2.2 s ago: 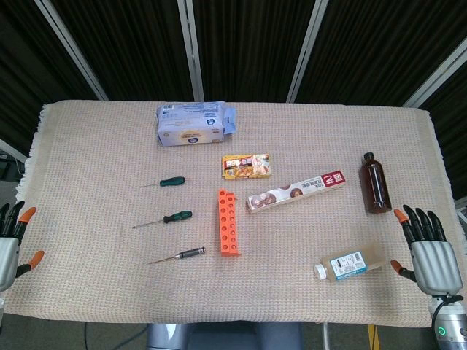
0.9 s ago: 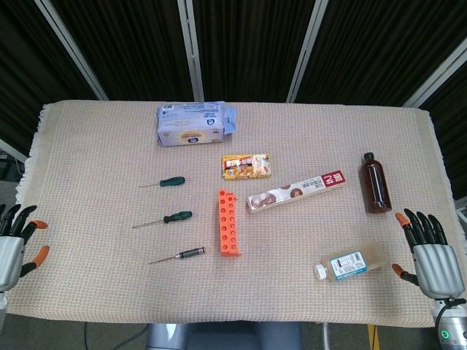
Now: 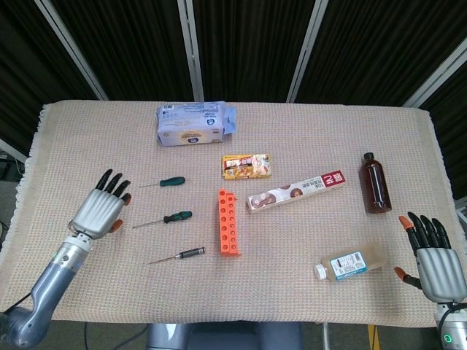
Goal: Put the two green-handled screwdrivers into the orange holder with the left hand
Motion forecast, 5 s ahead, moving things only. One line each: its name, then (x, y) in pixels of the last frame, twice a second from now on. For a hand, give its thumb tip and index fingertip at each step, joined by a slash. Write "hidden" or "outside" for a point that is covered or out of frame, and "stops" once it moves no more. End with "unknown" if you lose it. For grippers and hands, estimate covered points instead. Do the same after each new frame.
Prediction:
long green-handled screwdriver: (165, 219) (165, 219) (165, 219) (165, 219) (164, 219) (165, 218) (176, 208) (194, 191) (210, 179) (217, 177) (219, 175)
left robot hand: (121, 221)/(129, 201) (160, 220)/(170, 200) (175, 226)/(186, 205) (179, 224)/(188, 206) (180, 223)/(187, 207) (182, 222)/(187, 208) (189, 213)/(191, 200) (198, 195)/(198, 181) (207, 175)/(205, 160) (214, 172)/(213, 157) (218, 170)/(217, 156)
right robot hand: (395, 268)/(399, 217) (395, 269)/(400, 218) (398, 271)/(403, 219) (399, 272)/(404, 222) (399, 274)/(404, 225) (399, 275)/(403, 226) (399, 275)/(404, 227) (399, 274)/(404, 226) (400, 273)/(404, 225) stops

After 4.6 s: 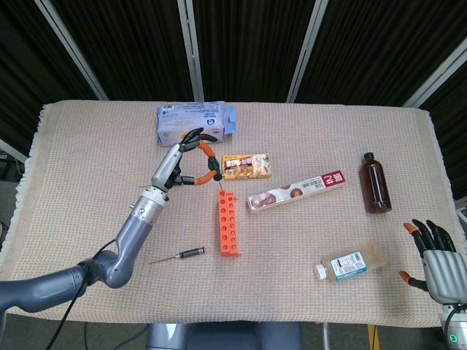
long green-handled screwdriver: (218, 176) (220, 174) (220, 179) (221, 184) (221, 192) (220, 193) (222, 193) (221, 190) stops
left robot hand: (215, 171)/(214, 157) (218, 170)/(217, 155) (220, 174)/(218, 160) (221, 180)/(219, 167) (222, 190)/(221, 179) (221, 191)/(220, 179) (221, 191)/(221, 150) (188, 178)/(194, 153) (160, 176)/(167, 161) (157, 186)/(161, 170) (170, 189)/(174, 174)

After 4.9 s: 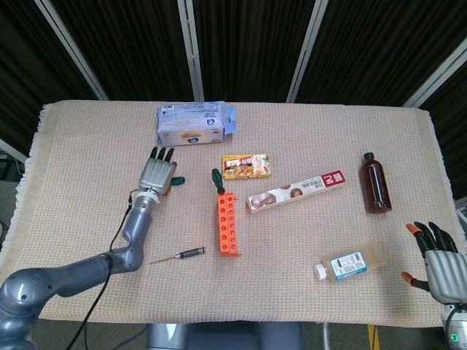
short green-handled screwdriver: (165, 182) (165, 182) (164, 182) (172, 190) (182, 199) (191, 219) (209, 221) (222, 222) (227, 222) (226, 224) (225, 228)
left robot hand: (169, 190)/(173, 174) (177, 188)/(180, 175) (177, 186)/(180, 175) (183, 190)/(184, 180) (188, 197)/(189, 186) (189, 214)/(192, 202) (207, 216)/(211, 203) (220, 217)/(224, 204) (227, 217)/(231, 205) (227, 220)/(231, 208) (225, 225)/(229, 214)
right robot hand: (402, 273)/(406, 225) (405, 273)/(410, 225) (405, 273)/(410, 226) (404, 274)/(408, 226) (402, 274)/(406, 226) (403, 276)/(407, 228) (406, 276)/(412, 228) (408, 275)/(414, 227) stops

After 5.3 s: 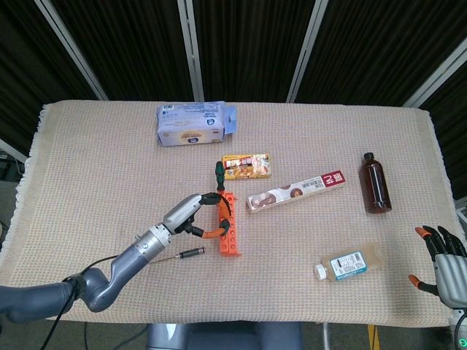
long green-handled screwdriver: (221, 182) (221, 182) (221, 182) (221, 182) (221, 182) (221, 182) (221, 182) (221, 182) (223, 183) (219, 187) (221, 192)
left robot hand: (224, 230)/(228, 219) (223, 233)/(226, 222) (222, 232)/(230, 212) (218, 226)/(232, 192) (203, 211)/(217, 177) (191, 178)/(204, 154) (207, 167)/(219, 147) (221, 163)/(233, 147) (228, 165)/(241, 159) (222, 169)/(233, 168) (224, 171)/(236, 169)

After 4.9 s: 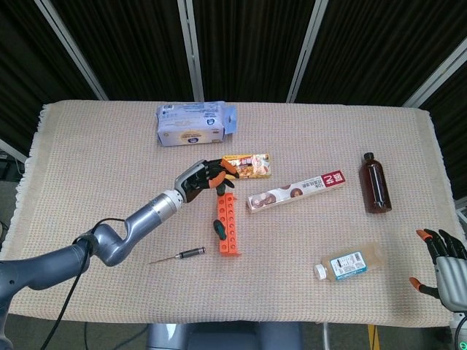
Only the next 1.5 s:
left robot hand: (225, 172)/(236, 172) (221, 168)/(236, 155) (199, 169)/(209, 141) (124, 189)/(127, 155)
right robot hand: (410, 278)/(417, 230) (410, 278)/(417, 230) (409, 274)/(415, 227) (403, 266)/(408, 218)

